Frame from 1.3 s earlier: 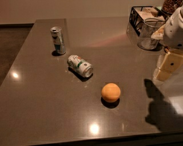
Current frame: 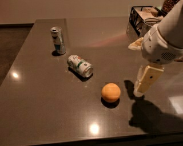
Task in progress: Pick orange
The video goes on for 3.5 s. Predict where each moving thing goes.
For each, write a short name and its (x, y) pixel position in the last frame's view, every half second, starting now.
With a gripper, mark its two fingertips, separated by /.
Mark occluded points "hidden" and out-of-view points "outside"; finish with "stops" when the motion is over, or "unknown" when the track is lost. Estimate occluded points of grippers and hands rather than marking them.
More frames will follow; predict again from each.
orange: (111, 93) (111, 93) (111, 93) (111, 93) (111, 93) (113, 88) (118, 80) (122, 73)
robot gripper: (129, 47)/(138, 95) (120, 56)/(130, 103) (111, 64)/(122, 111) (104, 72)/(115, 115) (104, 83)/(110, 106) (106, 78)/(111, 99) (110, 70)/(115, 91) (114, 63)/(119, 84)

